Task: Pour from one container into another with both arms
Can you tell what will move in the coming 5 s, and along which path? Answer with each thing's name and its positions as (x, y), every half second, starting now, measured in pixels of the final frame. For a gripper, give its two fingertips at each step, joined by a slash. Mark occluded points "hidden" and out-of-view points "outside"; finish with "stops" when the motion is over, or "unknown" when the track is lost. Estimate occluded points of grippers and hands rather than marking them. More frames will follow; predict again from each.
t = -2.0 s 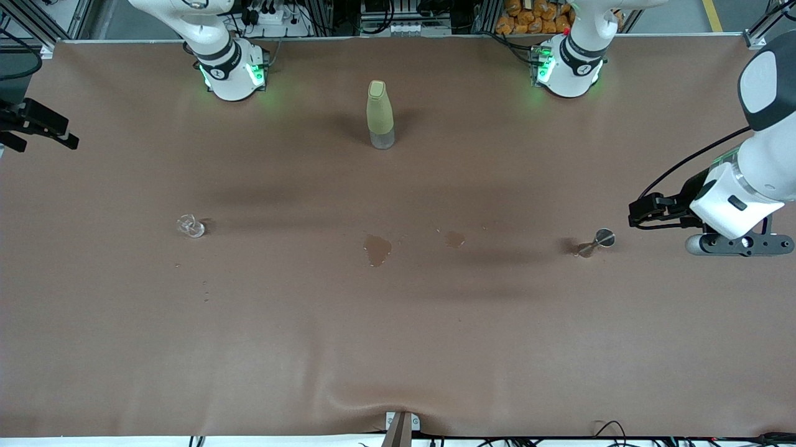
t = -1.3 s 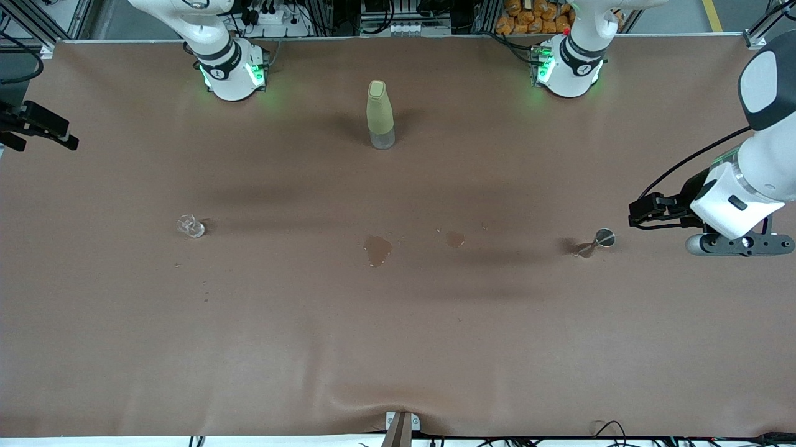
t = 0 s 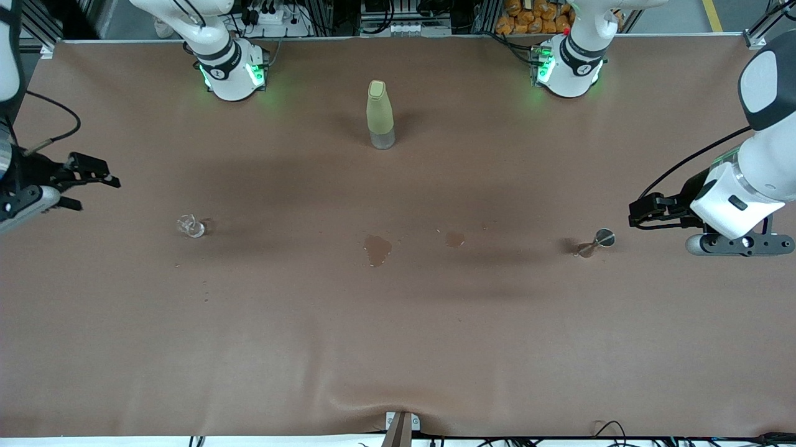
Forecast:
robot's left gripper: (632, 222)/(680, 223) (632, 222)/(680, 223) (633, 223)/(681, 223) (635, 221)/(683, 225) (651, 215)/(694, 233) (656, 210)/(684, 244) (654, 219)/(668, 260) (647, 224)/(651, 264) (637, 223)/(637, 260) (617, 226)/(617, 260) (607, 229)/(608, 261)
robot's right gripper: (82, 205)/(117, 184) (117, 217)/(135, 184) (138, 224)/(148, 190) (163, 234)/(169, 201) (176, 243)/(182, 212) (186, 242)/(192, 212) (193, 242)/(198, 215) (194, 239)/(198, 216) stops

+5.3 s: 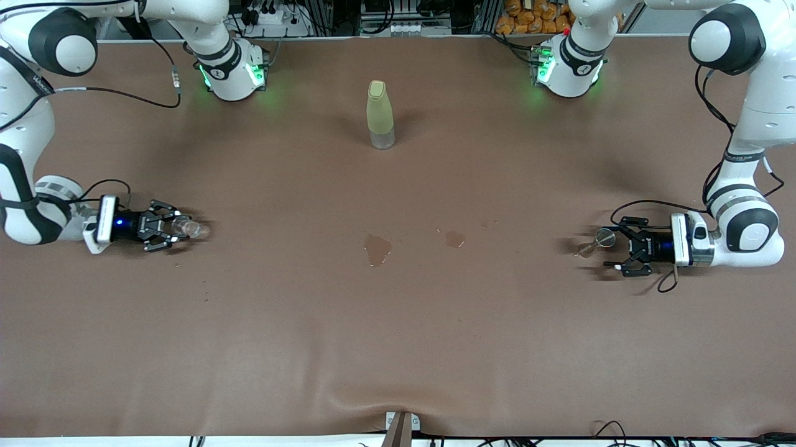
small clear glass beaker: (189, 228) (176, 235) (181, 241) (199, 247) (212, 250) (221, 250) (228, 248) (234, 245) (252, 243) (284, 241) (327, 227)
steel double-cone jigger: (597, 243) (597, 243) (597, 243) (597, 243) (597, 245) (592, 247) (549, 247) (505, 246) (459, 246) (410, 246) (378, 238)
robot's left gripper: (602, 231)/(604, 263) (595, 234)/(596, 257) (592, 236)/(592, 256) (591, 238)/(592, 254) (591, 243)/(592, 251) (593, 246)/(593, 253) (572, 248)/(571, 255) (516, 250)/(515, 257) (453, 246)/(452, 254) (406, 247)/(406, 255) (370, 232)/(370, 240)
robot's right gripper: (187, 236)/(189, 219) (184, 245)/(185, 226) (173, 250)/(175, 228) (190, 256)/(192, 231) (224, 264)/(226, 239) (227, 264)/(229, 239) (238, 262)/(240, 237) (244, 258)/(245, 233) (247, 255)/(249, 231) (287, 256)/(291, 231) (339, 240)/(343, 217)

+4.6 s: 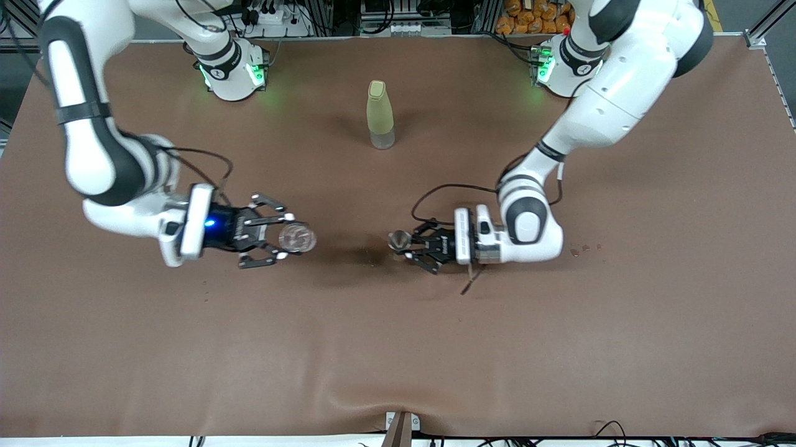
small clear glass beaker: (297, 238) (337, 224) (350, 214) (358, 205) stops
steel double-cone jigger: (398, 245) (371, 236) (362, 234) stops
robot's left gripper: (395, 244)/(395, 252) (365, 230)/(365, 238) (356, 231)/(356, 238) stops
robot's right gripper: (305, 252)/(310, 227) (346, 236)/(350, 213) (357, 222)/(362, 201) (362, 217)/(367, 197) (364, 213)/(368, 195) (363, 215)/(366, 199) stops

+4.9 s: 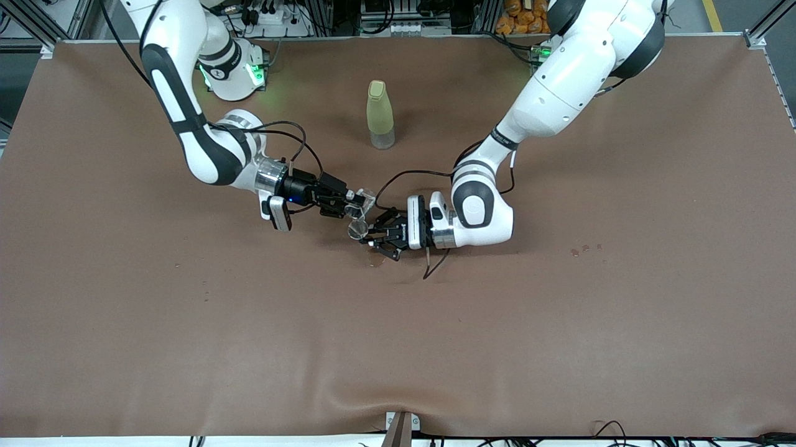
small clear glass beaker: (361, 205) (361, 205) (362, 206) (363, 207) (363, 209) (354, 213) (324, 222) (294, 232) (239, 232) (197, 232) (178, 227)
steel double-cone jigger: (361, 236) (361, 236) (361, 236) (361, 236) (361, 236) (363, 237) (367, 242) (370, 247) (400, 256) (449, 253) (517, 248)
robot's left gripper: (358, 233)/(358, 241) (359, 233)/(359, 241) (359, 234)/(359, 241) (359, 234)/(359, 241) (360, 234)/(360, 242) (361, 235)/(361, 243) (361, 238)/(361, 245) (368, 246)/(368, 254) (397, 259)/(397, 267) (444, 254)/(444, 262) (512, 247)/(512, 255)
robot's right gripper: (366, 214)/(367, 203) (366, 214)/(366, 205) (368, 214)/(368, 207) (369, 213)/(368, 210) (370, 214)/(367, 214) (370, 215)/(368, 215) (362, 219)/(363, 212) (299, 241)/(301, 226) (237, 245)/(241, 226) (198, 244)/(200, 226) (182, 235)/(184, 219)

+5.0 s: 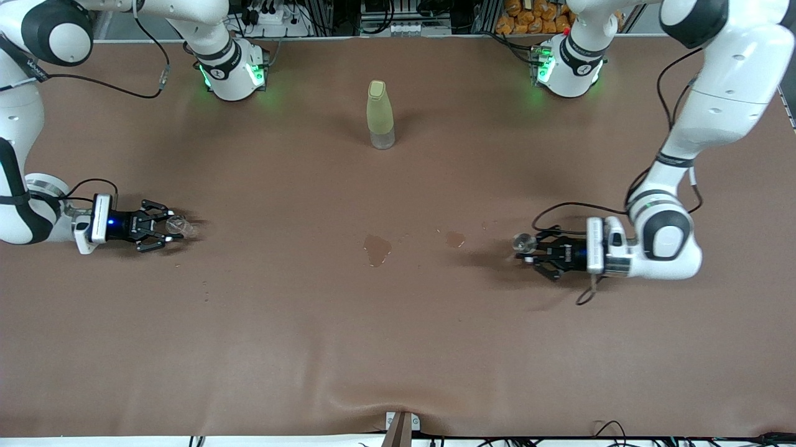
steel double-cone jigger: (520, 248) (583, 246) (596, 241) (607, 237) stops
robot's left gripper: (515, 247)/(515, 255) (580, 244)/(581, 252) (603, 234)/(604, 241) (602, 234)/(603, 242) (601, 233)/(602, 242) (600, 232)/(603, 246) (621, 228)/(625, 261) (670, 238)/(678, 275) (709, 225)/(723, 267) (706, 215)/(728, 250) (680, 218)/(718, 231)
robot's right gripper: (182, 235)/(183, 218) (178, 234)/(180, 217) (172, 239)/(173, 206) (135, 236)/(132, 199) (104, 240)/(114, 204) (108, 226)/(129, 196) (124, 197)/(164, 184) (71, 178)/(119, 176) (34, 171)/(84, 174) (50, 174)/(97, 175) (42, 161)/(90, 158)

